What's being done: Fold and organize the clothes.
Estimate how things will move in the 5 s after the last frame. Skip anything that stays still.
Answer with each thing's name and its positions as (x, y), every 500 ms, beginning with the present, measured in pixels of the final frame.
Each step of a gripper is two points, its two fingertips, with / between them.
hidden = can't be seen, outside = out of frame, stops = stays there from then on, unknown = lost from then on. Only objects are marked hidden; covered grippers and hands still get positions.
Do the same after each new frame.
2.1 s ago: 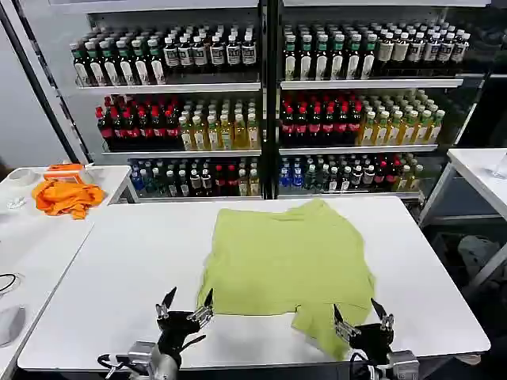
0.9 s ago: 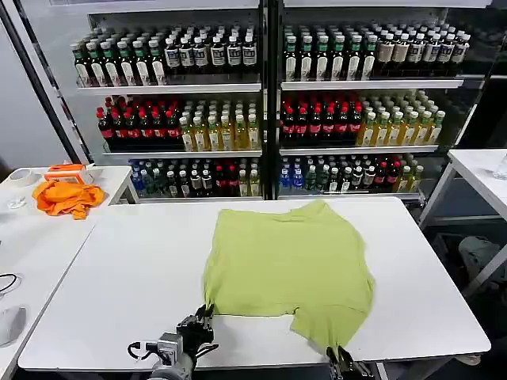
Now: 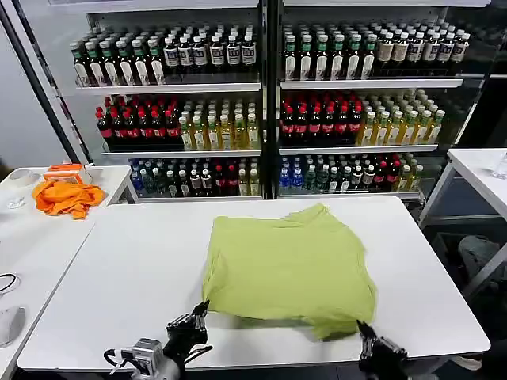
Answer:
light green T-shirt: (290, 270) (288, 260) (287, 255) (287, 253) (288, 253) (288, 253) (289, 260) (290, 276) (290, 291) (289, 296) (288, 298)
robot's left gripper: (207, 301)/(208, 301) (210, 289)/(210, 289) (213, 271)/(214, 271) (202, 261)/(227, 265) (205, 271)/(220, 273) (211, 277)/(212, 277) (211, 282)/(212, 282) (207, 292)/(208, 292) (189, 317)/(210, 319) (166, 317)/(198, 320) (170, 276)/(198, 278)
robot's right gripper: (359, 319)/(359, 319) (353, 277)/(353, 277) (344, 261)/(344, 261) (328, 268)/(353, 259) (346, 284)/(372, 277) (365, 290)/(365, 290) (367, 293)/(367, 293) (372, 304)/(372, 304) (361, 337)/(391, 331) (363, 315)/(394, 308) (334, 263)/(360, 258)

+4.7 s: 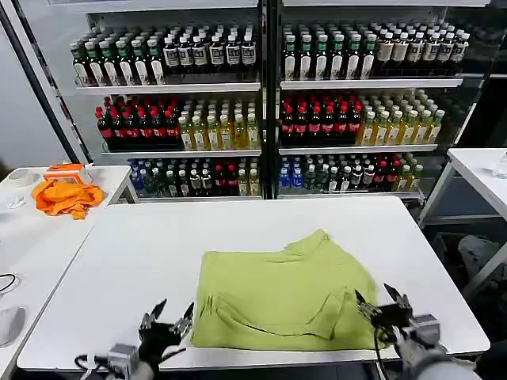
light green T-shirt: (288, 298) (288, 298) (287, 298) (286, 298) (285, 298) (284, 294) (286, 297) (288, 303) (289, 311) stops
robot's left gripper: (165, 300)/(196, 303) (177, 264)/(203, 265) (191, 249)/(215, 251) (212, 254)/(212, 254) (212, 255)/(213, 255) (211, 245)/(211, 245) (211, 252)/(212, 252) (215, 271)/(215, 271) (200, 286)/(221, 293) (193, 292)/(221, 299) (205, 300)/(208, 300)
robot's right gripper: (355, 293)/(384, 287) (323, 250)/(348, 246) (310, 241)/(332, 238) (315, 240)/(315, 240) (313, 240)/(313, 240) (320, 231)/(320, 231) (334, 232)/(334, 232) (352, 249)/(352, 249) (345, 283)/(373, 282) (346, 297)/(374, 295) (346, 307)/(375, 306)

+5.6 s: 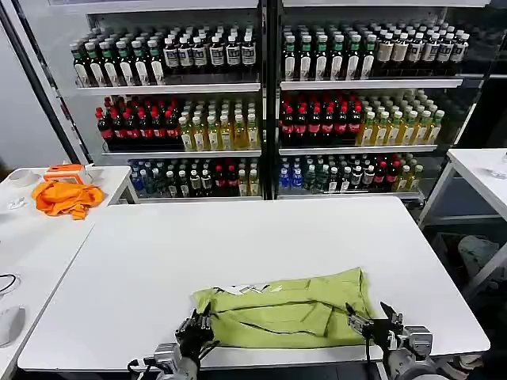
light green T-shirt: (288, 313) (251, 308) (214, 302) (231, 302) (247, 302) (247, 302) (247, 302) (247, 302) (247, 302) (247, 301) (213, 292)
robot's left gripper: (206, 308)/(207, 308) (175, 296)/(176, 296) (134, 272)/(135, 272) (193, 260)/(193, 259) (241, 278)/(258, 264) (238, 278)/(257, 266) (192, 293)/(213, 281) (203, 298)/(218, 291) (214, 290)/(217, 289) (214, 282)/(215, 281) (164, 270)/(165, 269)
robot's right gripper: (348, 306)/(377, 305) (352, 301)/(381, 300) (352, 298)/(381, 298) (352, 297)/(381, 296) (351, 297)/(380, 296) (348, 296)/(377, 295) (347, 295)/(375, 294) (348, 295)/(376, 294) (347, 297)/(376, 296) (349, 296)/(378, 295) (348, 292)/(377, 291)

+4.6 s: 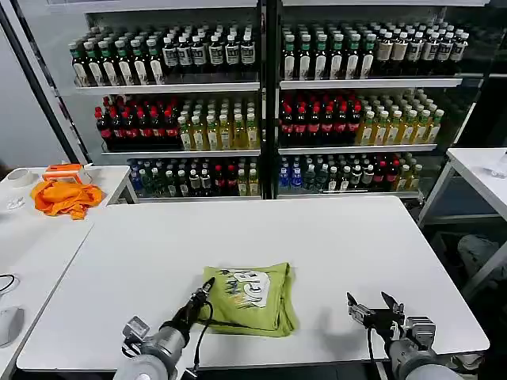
light green T-shirt: (247, 301) (204, 290) (161, 280) (176, 273) (208, 276) (220, 277) (220, 277) (220, 277) (219, 275) (244, 265) (269, 252)
robot's left gripper: (213, 281)/(214, 280) (140, 264)/(140, 263) (124, 246)/(125, 246) (201, 259)/(202, 260) (242, 253)/(269, 259) (212, 248)/(239, 248) (161, 275)/(188, 270) (149, 284)/(176, 278) (149, 287)/(177, 281) (150, 290)/(177, 283) (158, 287)/(185, 281)
robot's right gripper: (349, 296)/(378, 295) (346, 290)/(375, 289) (346, 289)/(375, 288) (352, 290)/(381, 289) (350, 285)/(379, 284) (320, 278)/(347, 276) (275, 278)/(300, 277) (255, 277)/(257, 277) (252, 279)/(252, 279) (273, 263)/(273, 263) (292, 246)/(314, 237)

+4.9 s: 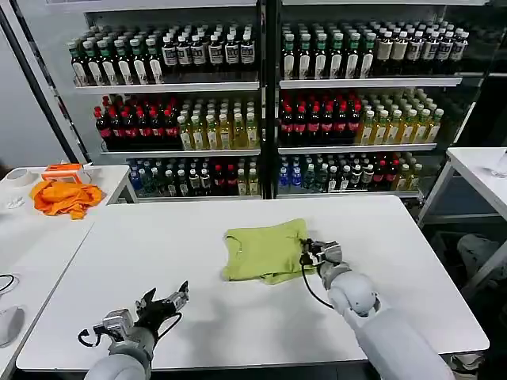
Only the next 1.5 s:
robot's left gripper: (157, 289)/(184, 282) (160, 282)/(188, 277) (158, 272)/(187, 269) (152, 267)/(183, 265)
robot's right gripper: (288, 250)/(310, 242) (311, 233)/(336, 226) (338, 267)/(367, 264) (353, 280)/(386, 278)

